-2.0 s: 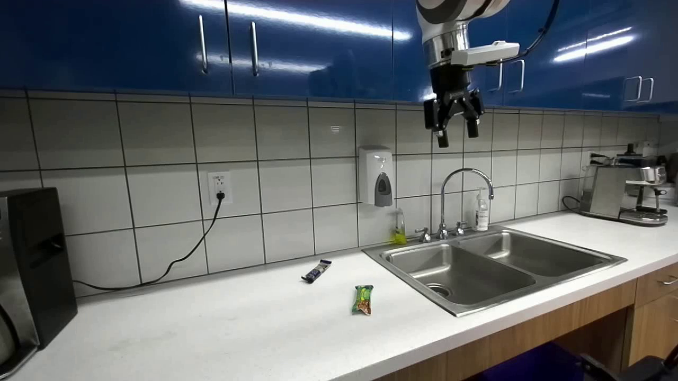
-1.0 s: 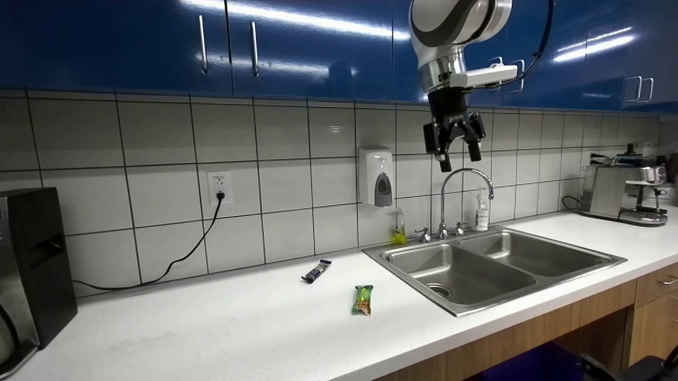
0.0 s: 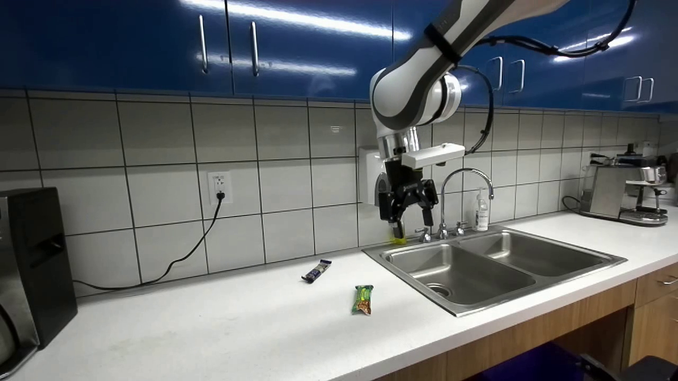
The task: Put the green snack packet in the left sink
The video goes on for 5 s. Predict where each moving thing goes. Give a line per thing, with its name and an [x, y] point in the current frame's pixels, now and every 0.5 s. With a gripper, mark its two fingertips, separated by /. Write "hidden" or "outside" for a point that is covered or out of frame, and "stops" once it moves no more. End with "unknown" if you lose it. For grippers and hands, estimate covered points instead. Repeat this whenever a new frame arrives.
gripper: [427, 225]/[402, 236] [405, 249]/[379, 261] [389, 265]/[363, 278] [385, 274]/[360, 288] [379, 278]/[353, 291] [376, 280]/[351, 293] [376, 280]/[351, 294] [377, 284]/[350, 296] [376, 284]/[346, 292] [380, 287]/[350, 294] [379, 290]/[349, 297]

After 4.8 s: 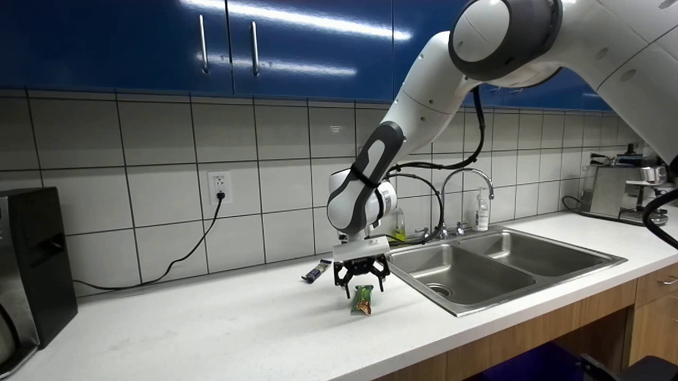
green snack packet: [362, 300] [362, 300] [362, 300] [363, 300] [363, 297] [361, 288] [357, 273] [370, 266] [383, 258] [404, 256] [429, 259]
gripper: [380, 289]/[350, 296] [379, 291]/[350, 298] [378, 295]/[351, 300] [371, 298]/[358, 301] [371, 298]/[358, 300] [368, 286]/[355, 289] [365, 272]/[352, 274] [371, 263]/[359, 266] [387, 259]/[374, 261] [411, 257]/[399, 259] [438, 262]/[426, 263]

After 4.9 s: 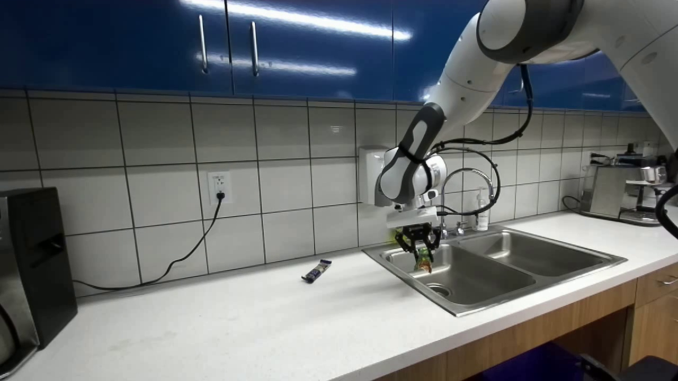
green snack packet: [423, 258] [445, 262] [456, 272] [461, 278] [457, 286] [456, 290] [456, 295] [457, 298] stops
gripper: [431, 260]/[419, 262] [454, 264]/[441, 265] [464, 271]/[452, 272] [469, 277]/[457, 278] [465, 285]/[454, 286] [464, 292]/[452, 292] [465, 299]/[454, 300] [465, 303]/[454, 303] [470, 300]/[448, 301] [467, 287]/[443, 289] [459, 273]/[435, 276]

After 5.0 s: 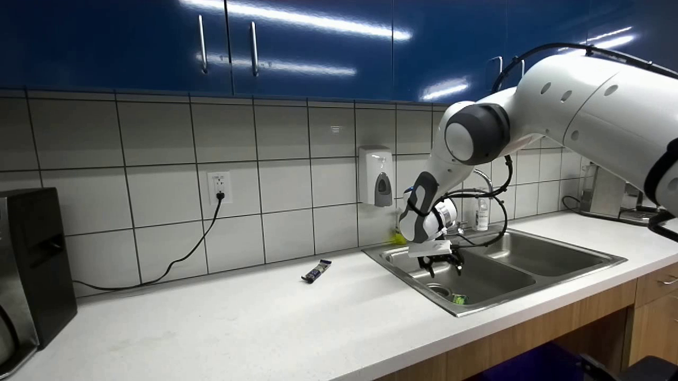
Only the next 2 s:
gripper: [459, 273]/[435, 276] [455, 263]/[430, 268] [448, 256]/[423, 264] stops

